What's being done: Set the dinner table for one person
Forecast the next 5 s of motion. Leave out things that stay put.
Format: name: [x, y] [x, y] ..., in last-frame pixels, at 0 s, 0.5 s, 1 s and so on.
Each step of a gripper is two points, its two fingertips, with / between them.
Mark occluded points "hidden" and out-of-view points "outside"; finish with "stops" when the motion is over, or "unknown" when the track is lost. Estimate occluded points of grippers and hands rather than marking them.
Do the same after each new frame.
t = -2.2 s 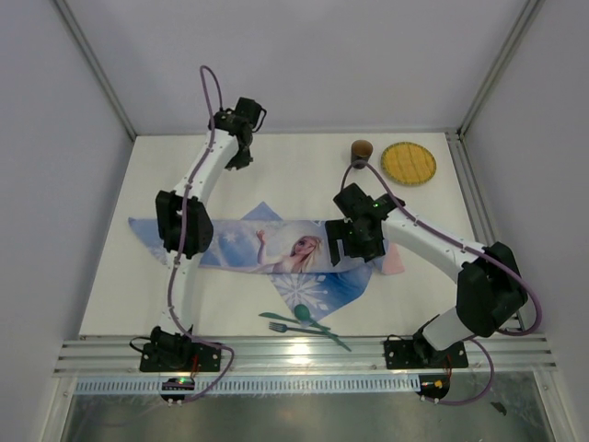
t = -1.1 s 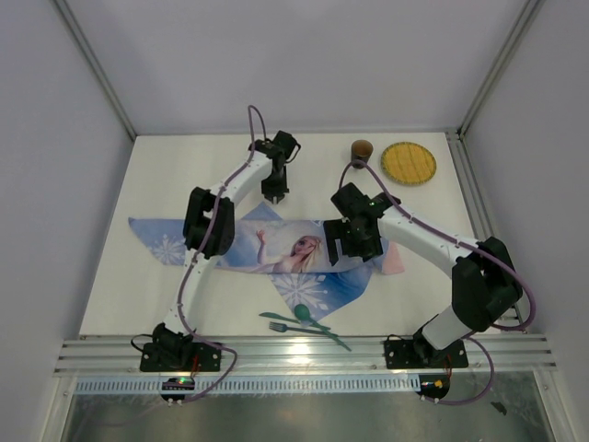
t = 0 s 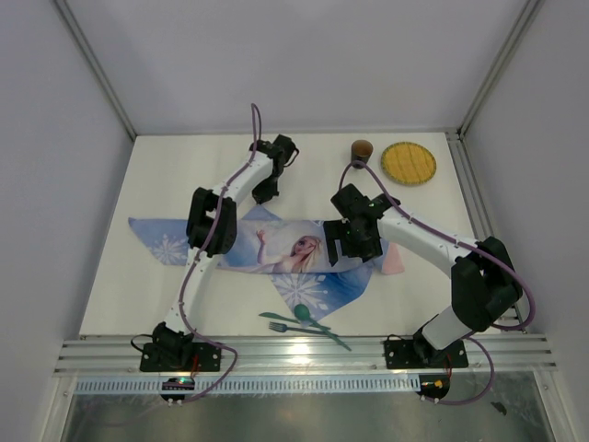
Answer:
blue Elsa cloth placemat: [272, 252] [271, 251] [258, 243] [244, 235] [236, 230] [236, 230] [236, 230] [236, 230] [236, 230] [238, 231] [244, 231]
teal spoon: [320, 326] [320, 326] [311, 316] [302, 306] [296, 299] [296, 299] [296, 299] [296, 299] [296, 299] [304, 300] [325, 295]
robot's left gripper: [258, 203]/[259, 203] [252, 200]/[252, 200] [208, 171]/[208, 171] [168, 161]/[169, 161] [179, 168]/[187, 167] [212, 168]/[220, 168] [217, 168]/[225, 168] [222, 168]/[231, 169] [219, 164]/[227, 164] [222, 160]/[230, 160] [233, 165]/[242, 165]
robot's right gripper: [333, 264]/[362, 261] [334, 266]/[363, 263] [335, 271]/[364, 269] [332, 272]/[361, 269] [312, 275]/[338, 270] [296, 284]/[323, 281] [294, 285]/[322, 284] [292, 279]/[313, 278] [302, 278]/[302, 278] [310, 277]/[310, 277] [326, 267]/[326, 266]

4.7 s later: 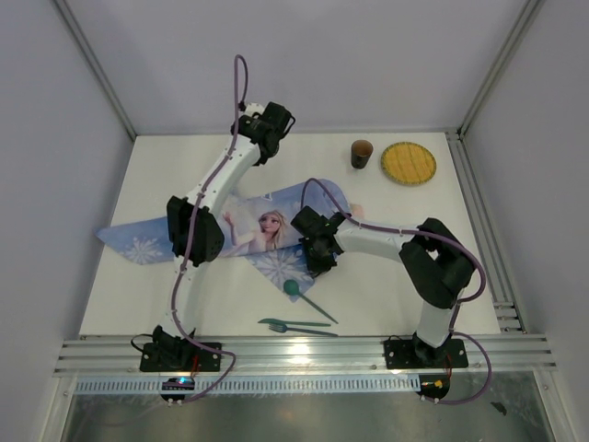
blue Elsa cloth placemat: [239, 231] [248, 230] [256, 232] [269, 234] [292, 240] [294, 242] [294, 240] [285, 227] [272, 218] [272, 221] [283, 224]
teal spoon: [308, 300] [342, 290] [350, 292] [354, 294] stops
robot's left gripper: [230, 162]/[239, 162] [234, 164]/[242, 165] [235, 164]/[243, 165] [235, 164]/[243, 165] [236, 166]/[245, 166] [280, 208]/[288, 209] [298, 222]/[298, 222] [265, 180]/[265, 180] [197, 165]/[197, 165] [194, 161]/[205, 164] [272, 190]/[285, 196]
robot's right gripper: [314, 275]/[314, 275] [350, 252]/[350, 252] [364, 250]/[364, 250] [380, 244]/[380, 244] [409, 242]/[409, 242] [404, 246]/[404, 246] [400, 246]/[400, 246] [401, 250]/[401, 250] [399, 249]/[399, 249] [405, 247]/[405, 247] [405, 244]/[406, 244]

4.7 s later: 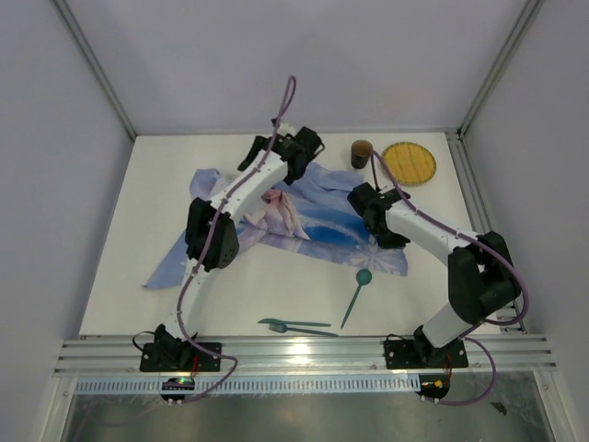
blue Elsa cloth placemat: [272, 222] [294, 227] [312, 231] [317, 232] stops
teal spoon: [355, 296] [355, 296] [355, 296] [355, 296] [355, 296] [355, 296] [355, 296] [355, 296] [356, 297] [355, 297] [329, 300]
robot's left gripper: [239, 168]/[252, 172] [269, 197]/[281, 202] [268, 196]/[279, 201] [266, 183]/[279, 189] [263, 178]/[279, 182] [267, 185]/[283, 188] [268, 196]/[283, 201] [263, 194]/[278, 198] [261, 192]/[277, 196] [263, 185]/[279, 188] [268, 184]/[283, 188]
robot's right gripper: [403, 247]/[403, 247] [414, 243]/[414, 243] [453, 237]/[453, 237] [433, 239]/[460, 243] [391, 233]/[419, 235] [347, 280]/[373, 282] [339, 294]/[363, 306] [341, 291]/[362, 301] [354, 299]/[365, 305] [360, 303]/[360, 303] [321, 297]/[321, 297]

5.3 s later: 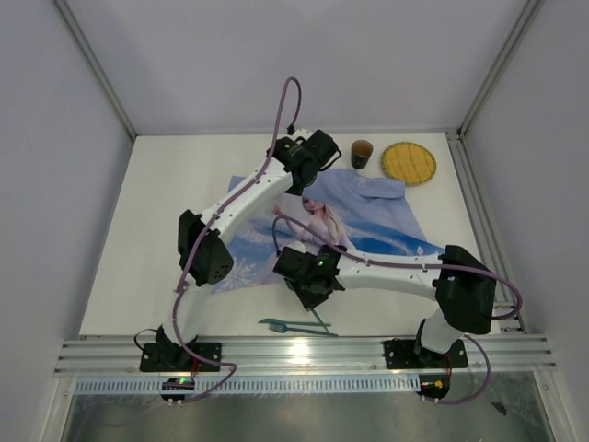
teal spoon: [309, 305] [307, 349] [305, 337] [302, 327] [300, 320] stops
robot's left gripper: [268, 185]/[283, 188] [269, 181]/[285, 185] [269, 182]/[285, 185] [269, 182]/[285, 185] [269, 183]/[286, 186] [270, 182]/[287, 185] [227, 170]/[243, 171] [212, 176]/[227, 175] [220, 181]/[234, 172] [230, 173]/[243, 163] [228, 178]/[240, 169]
robot's right gripper: [310, 305]/[310, 305] [311, 349]/[311, 349] [308, 332]/[308, 332] [305, 323]/[305, 323] [304, 329]/[307, 321] [303, 329]/[309, 315] [299, 292]/[317, 274] [312, 276]/[333, 260] [314, 276]/[337, 260] stops

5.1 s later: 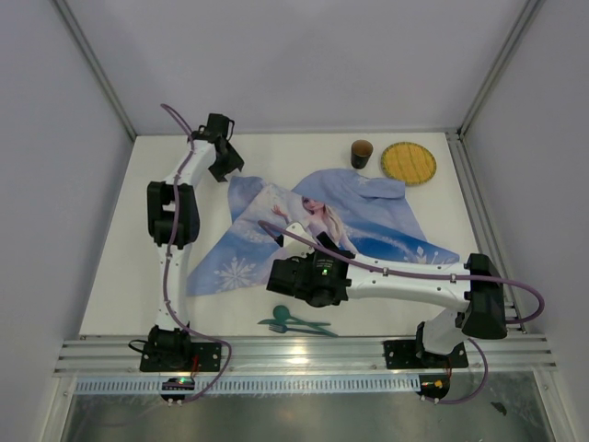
blue Elsa cloth placemat: [318, 231] [318, 231] [318, 231] [317, 231] [303, 218] [296, 212] stops
robot's left gripper: [228, 179]/[240, 170] [227, 183]/[239, 175] [231, 181]/[234, 179] [229, 180]/[229, 180] [207, 145]/[208, 145] [175, 107]/[178, 105] [180, 148]/[190, 144] [185, 229]/[197, 224] [190, 263]/[198, 243] [191, 260]/[195, 241] [196, 253]/[198, 243]
robot's right gripper: [316, 273]/[338, 257] [316, 273]/[338, 257] [316, 274]/[338, 257] [316, 274]/[338, 258] [313, 274]/[335, 257] [310, 274]/[332, 258] [304, 279]/[327, 261] [294, 276]/[323, 258] [298, 279]/[327, 260] stops

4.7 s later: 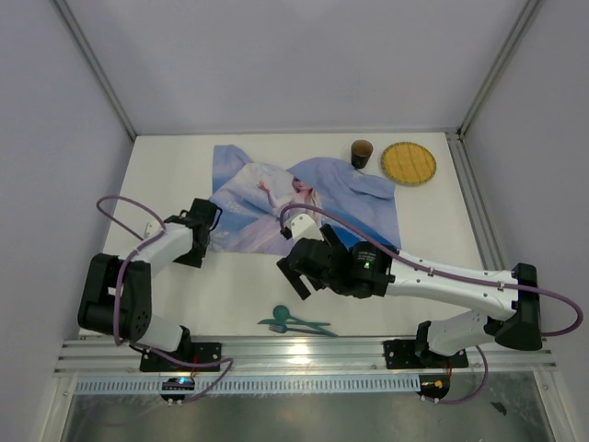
blue Elsa cloth placemat: [294, 211] [294, 211] [294, 212] [295, 214] [292, 215] [288, 217] [283, 218] stops
robot's left gripper: [193, 260]/[197, 243] [199, 244]/[199, 244] [205, 225]/[205, 225] [191, 227]/[191, 227] [176, 193]/[176, 193] [152, 158]/[152, 158] [163, 173]/[163, 173] [164, 176]/[164, 176] [168, 176]/[168, 176] [171, 176]/[171, 176] [176, 184]/[176, 184]
robot's right gripper: [299, 279]/[326, 256] [299, 279]/[326, 256] [304, 268]/[332, 247] [320, 244]/[349, 226] [314, 238]/[343, 219] [309, 237]/[337, 218] [299, 245]/[325, 225] [287, 297]/[305, 271] [288, 312]/[303, 287] [290, 316]/[304, 292] [289, 311]/[303, 286]

